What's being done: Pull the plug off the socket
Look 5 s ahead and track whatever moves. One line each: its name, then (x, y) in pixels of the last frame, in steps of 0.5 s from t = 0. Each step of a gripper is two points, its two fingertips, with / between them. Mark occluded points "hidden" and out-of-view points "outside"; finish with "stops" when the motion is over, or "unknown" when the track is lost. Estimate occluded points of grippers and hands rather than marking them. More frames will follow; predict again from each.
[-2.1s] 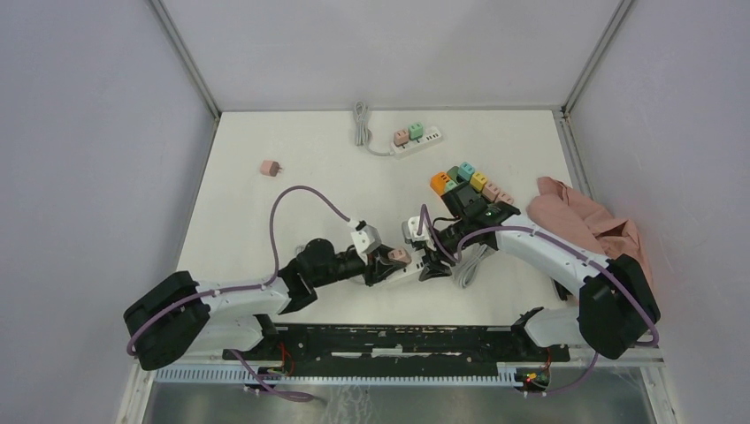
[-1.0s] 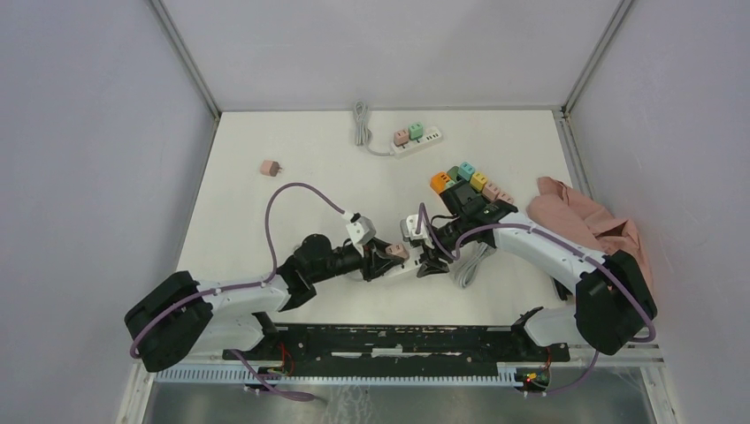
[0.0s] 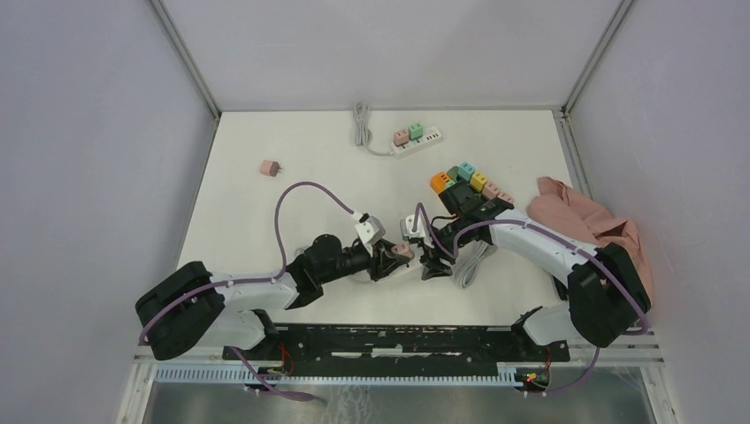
pink plug adapter: (402, 251) (402, 247) (405, 249) (405, 251) (406, 253) (404, 252) (398, 248) (399, 252) (392, 248) (372, 233) (350, 218)
robot's left gripper: (404, 248)/(408, 256) (404, 244)/(409, 252) (409, 248)/(413, 256) (410, 250)/(414, 258) (408, 250)/(412, 258) (406, 251)/(411, 259) (403, 249)/(407, 257) (399, 247)/(404, 254) (399, 248)/(404, 256) (385, 228)/(391, 235) (352, 220)/(359, 222)

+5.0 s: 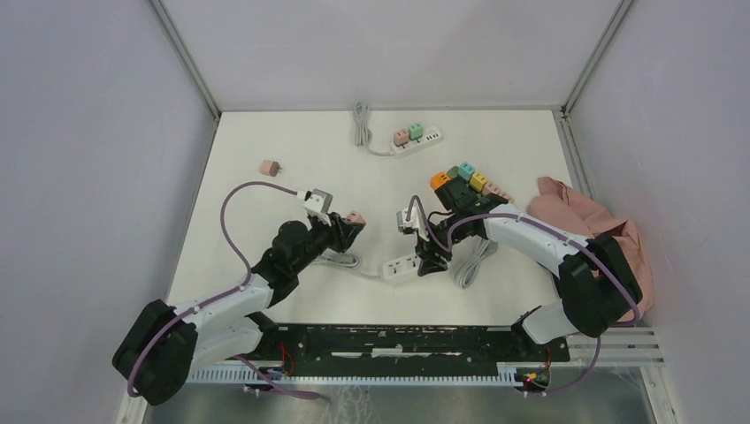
pink plug adapter: (354, 219) (297, 200) (265, 189) (262, 185) stops
white power strip: (407, 266) (407, 266) (407, 266) (407, 266) (407, 266) (407, 266) (411, 267) (417, 265) (423, 264) (423, 264) (413, 251)
robot's left gripper: (354, 220)/(361, 223) (297, 203)/(302, 198) (264, 191)/(266, 183) (262, 188)/(262, 162) (261, 203)/(262, 174) (279, 213)/(285, 185) (345, 215)/(357, 215) (383, 243)/(388, 263) (403, 253)/(411, 280) (412, 259)/(420, 283) (413, 262)/(419, 277)

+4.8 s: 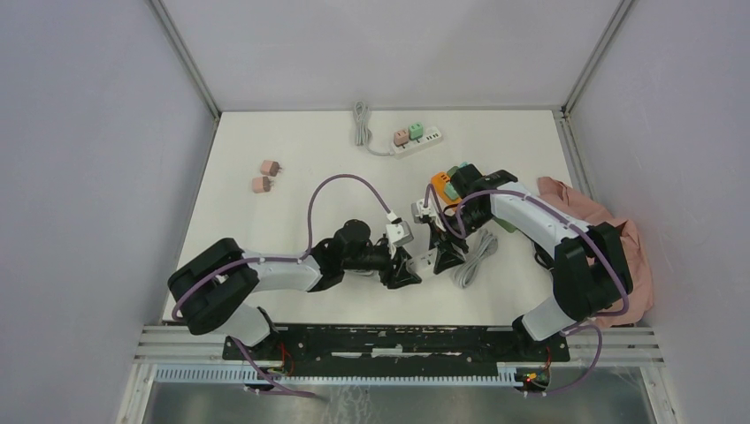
white power strip: (422, 262) (400, 235) (360, 194) hidden (301, 150) stops
robot's left gripper: (416, 263)/(421, 279) (397, 256)/(406, 270) (343, 207)/(358, 208) (315, 169)/(330, 163) (302, 164)/(317, 156) (291, 161)/(314, 145) (294, 139)/(319, 128) (306, 187)/(330, 193) (291, 190)/(319, 196) stops
robot's right gripper: (433, 271)/(428, 256) (435, 264)/(431, 232) (440, 259)/(438, 226) (440, 260)/(438, 227) (440, 260)/(438, 228) (442, 253)/(443, 220) (446, 232)/(457, 203) (449, 211)/(468, 192) (459, 220)/(480, 207) (457, 216)/(480, 204) (456, 216)/(468, 208)

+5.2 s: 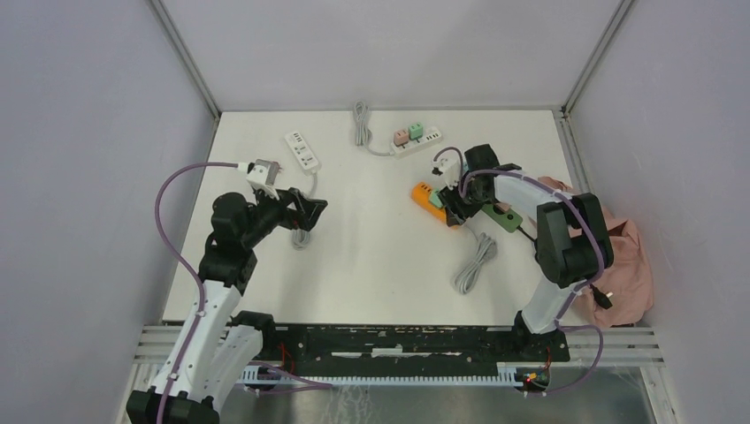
orange power strip: (437, 205) (417, 267) (412, 281) (412, 280) stops
green plug adapter: (436, 199) (419, 263) (414, 278) stops
robot's left gripper: (299, 193)/(325, 201) (303, 193)/(328, 203) (315, 192)/(336, 202) (373, 224)/(385, 237) (383, 277)/(395, 307) (378, 275)/(392, 305) (391, 277)/(401, 298) (395, 280)/(403, 298) stops
robot's right gripper: (449, 223)/(459, 213) (437, 275)/(431, 260) (438, 281)/(423, 251) (441, 264)/(434, 227) (443, 280)/(429, 246) (445, 281)/(431, 247) (444, 286)/(428, 253) (435, 290)/(422, 259) (421, 286)/(414, 269) (419, 285)/(415, 276) (417, 286)/(413, 276)

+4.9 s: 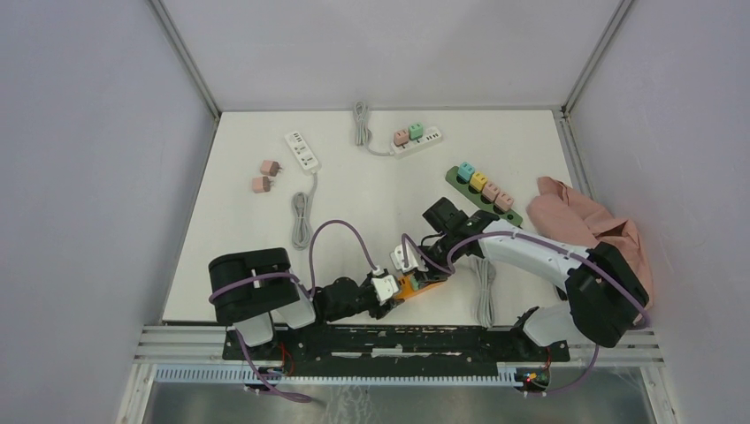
green plug adapter: (420, 279) (421, 279) (421, 278) (421, 278) (421, 278) (421, 279) (425, 276) (423, 276) (428, 266) (425, 255) (421, 244)
robot's left gripper: (398, 281)/(405, 299) (399, 280)/(407, 298) (399, 280)/(407, 297) (399, 280)/(407, 297) (399, 279)/(407, 296) (399, 280)/(407, 297) (402, 276)/(410, 293) (401, 279)/(409, 296) (400, 277)/(409, 293) (393, 269)/(407, 291) (387, 251)/(408, 275)
robot's right gripper: (418, 287)/(413, 277) (423, 284)/(418, 275) (420, 284)/(416, 274) (422, 285)/(418, 275) (422, 281)/(419, 271) (420, 285)/(416, 275) (426, 279)/(422, 270) (421, 283)/(418, 274) (430, 271)/(427, 261) (426, 260)/(424, 252) (422, 241)/(423, 236)

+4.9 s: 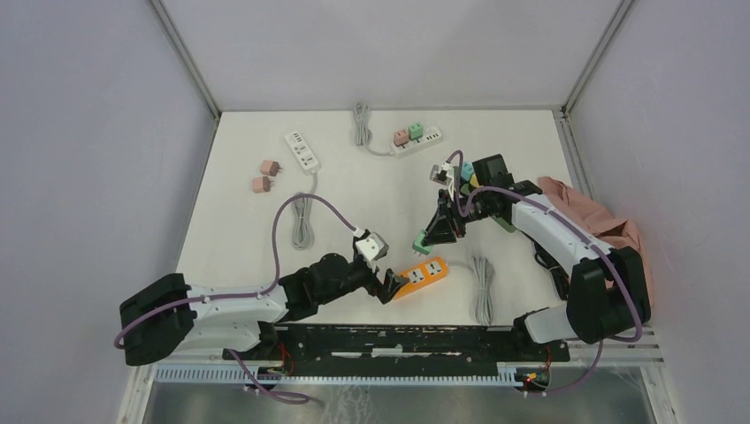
green plug adapter: (421, 244) (421, 244) (421, 244) (421, 244) (421, 243) (420, 243) (419, 242) (419, 241) hidden (422, 240) (381, 234)
robot's left gripper: (387, 252)/(408, 277) (387, 245)/(409, 266) (387, 244)/(410, 263) (386, 240)/(411, 256) (386, 242)/(411, 257) (383, 240)/(409, 253) (382, 235)/(410, 246) (389, 236)/(417, 250) (404, 237)/(427, 250) (413, 237)/(424, 244) (381, 242)/(393, 248)

